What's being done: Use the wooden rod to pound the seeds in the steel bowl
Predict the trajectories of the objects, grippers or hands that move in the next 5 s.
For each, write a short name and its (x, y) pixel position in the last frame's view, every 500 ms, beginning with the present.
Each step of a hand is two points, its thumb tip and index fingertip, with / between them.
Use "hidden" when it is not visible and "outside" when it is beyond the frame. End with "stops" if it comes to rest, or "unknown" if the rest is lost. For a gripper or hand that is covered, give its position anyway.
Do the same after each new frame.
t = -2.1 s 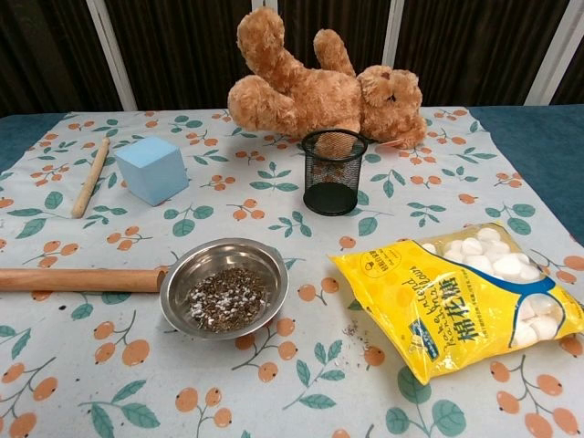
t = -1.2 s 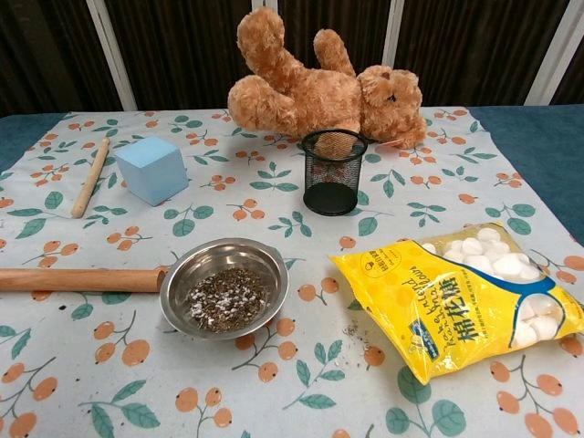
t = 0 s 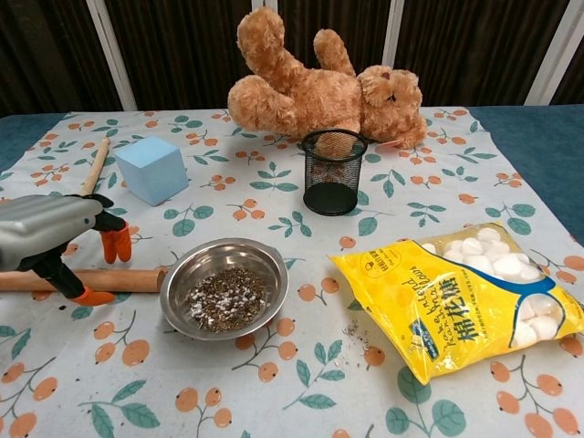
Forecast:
thick wooden rod: (73, 280) (73, 280) (70, 286) (62, 300) (54, 263) (38, 222) (68, 157) (64, 132) (57, 130) (60, 129) (59, 125)
five-fingered robot hand: (112, 297)/(125, 258) (127, 296)/(134, 263) (136, 294)/(139, 262) (135, 287)/(125, 257) (124, 239)/(109, 208) (103, 186)/(86, 153) (93, 107)/(70, 96) (78, 72)/(53, 65) (66, 66)/(41, 60) (70, 65)/(46, 59) (73, 60)/(48, 53)

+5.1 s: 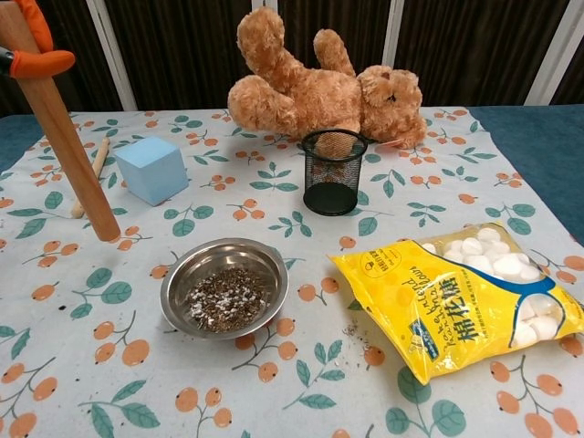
thick wooden rod: (58, 124) (69, 119) (136, 122) (207, 135) (229, 174) (228, 193) (230, 193) (233, 168) (227, 190) (224, 197) (221, 152)
five-fingered robot hand: (74, 58)/(48, 51) (86, 51)/(61, 44) (160, 51)/(134, 43) (238, 62)/(211, 54) (266, 108)/(239, 100) (266, 135)/(242, 125) (270, 133)/(245, 124) (272, 107)/(247, 97) (267, 134)/(242, 124) (264, 142)/(241, 134) (259, 90)/(234, 82)

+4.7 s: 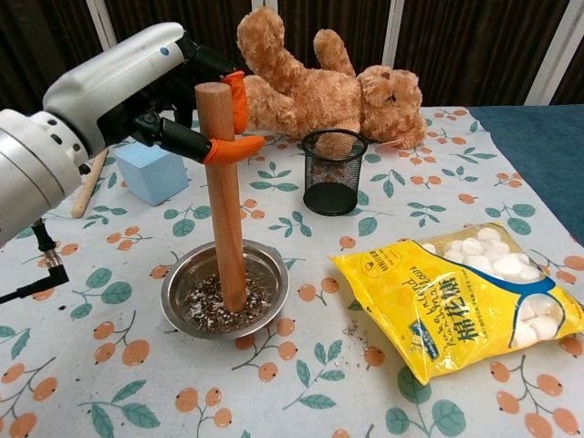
thick wooden rod: (224, 196) (219, 123) (203, 115) (103, 109) (1, 210) hidden hidden (12, 203) (27, 215) (64, 228) (66, 226)
five-fingered robot hand: (264, 141)/(240, 132) (256, 57)/(230, 49) (237, 44)/(211, 37) (128, 29)/(103, 19) (6, 89)/(0, 78) outside (22, 178)/(14, 153) (58, 207)/(71, 166) (61, 218)/(84, 148) (50, 213)/(74, 123) (18, 206)/(45, 109)

